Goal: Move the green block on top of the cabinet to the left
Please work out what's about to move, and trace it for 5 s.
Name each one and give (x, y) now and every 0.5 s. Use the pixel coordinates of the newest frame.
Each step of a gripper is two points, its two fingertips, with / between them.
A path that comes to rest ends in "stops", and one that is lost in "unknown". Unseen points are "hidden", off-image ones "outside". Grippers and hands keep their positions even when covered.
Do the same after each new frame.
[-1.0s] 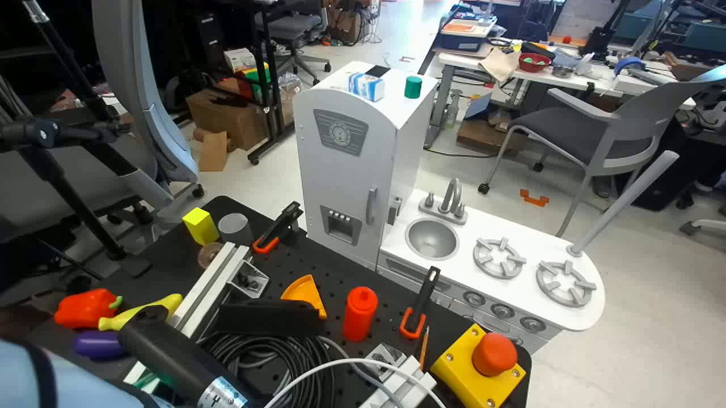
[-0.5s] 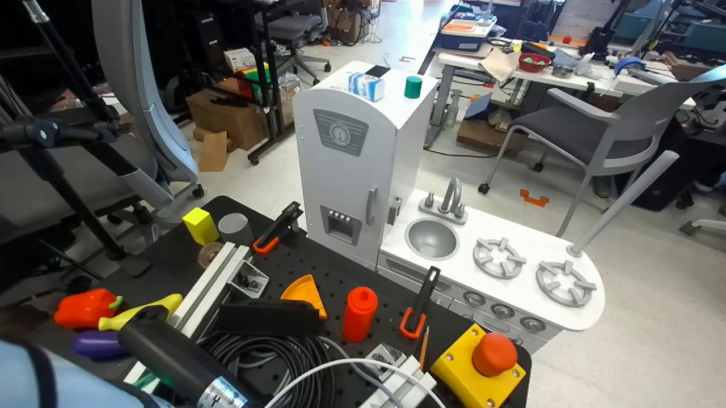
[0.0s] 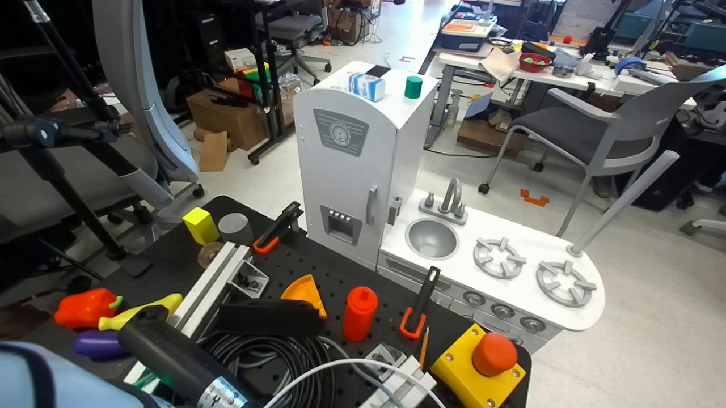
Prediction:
green cylinder block: (413, 87) (413, 87) (413, 87) (413, 87) (413, 87) (408, 83) (392, 70) (377, 57) (369, 62) (364, 76) (364, 77)
gripper: (399, 5)/outside (417, 47)/(393, 22) (419, 64)/(405, 40) (425, 89)/(415, 68) (422, 100)/(414, 80) (410, 96)/(406, 87) (404, 81)/(400, 73) (378, 60)/(373, 52) (365, 78)/(359, 71) (363, 86)/(356, 78) (370, 78)/(354, 63)

